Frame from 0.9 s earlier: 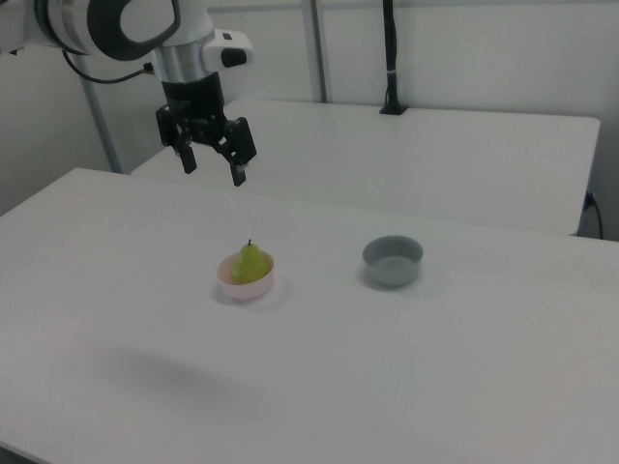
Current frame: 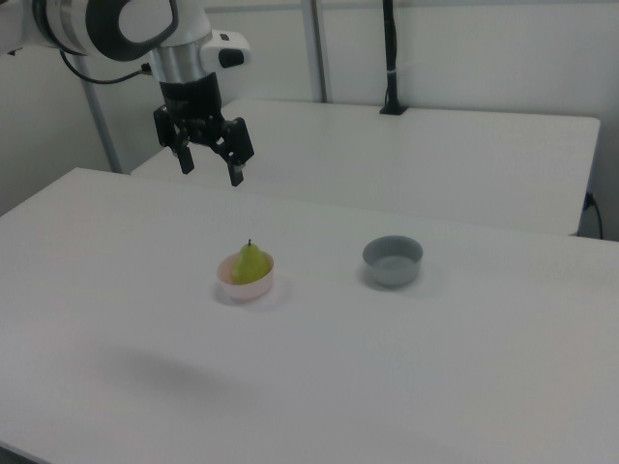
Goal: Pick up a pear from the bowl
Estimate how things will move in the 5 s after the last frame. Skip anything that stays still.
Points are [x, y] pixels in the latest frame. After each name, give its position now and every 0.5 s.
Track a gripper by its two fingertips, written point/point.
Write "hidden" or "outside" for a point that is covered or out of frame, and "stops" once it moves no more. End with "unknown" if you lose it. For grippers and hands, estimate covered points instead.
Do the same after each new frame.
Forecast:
green pear: [250, 266] [250, 266] [250, 266] [250, 266] [250, 266] [250, 266] [251, 264] [248, 256] [231, 231] [216, 206] [264, 227]
gripper: [238, 184]/[193, 173] [239, 188]/[191, 180] [253, 201]/[203, 200] [259, 218]/[214, 217] [266, 245]/[225, 245] [268, 258]/[228, 258] [263, 263]/[236, 263] [263, 248]/[236, 248] [257, 214]/[228, 214] [230, 203]/[199, 201] [264, 223]/[231, 219]

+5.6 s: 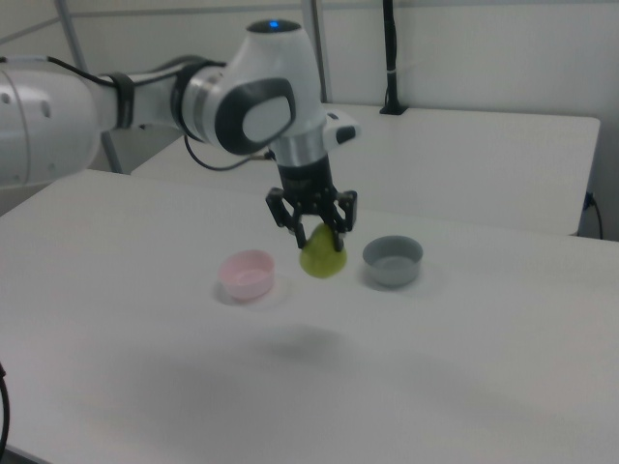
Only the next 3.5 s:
green pear: [323, 252] [337, 273] [350, 294] [356, 303] stops
gripper: [338, 247]/[305, 245] [366, 284]/[335, 282] [370, 298]/[340, 296] [377, 279]/[332, 275] [331, 215]/[281, 210] [245, 183]/[201, 173] stops

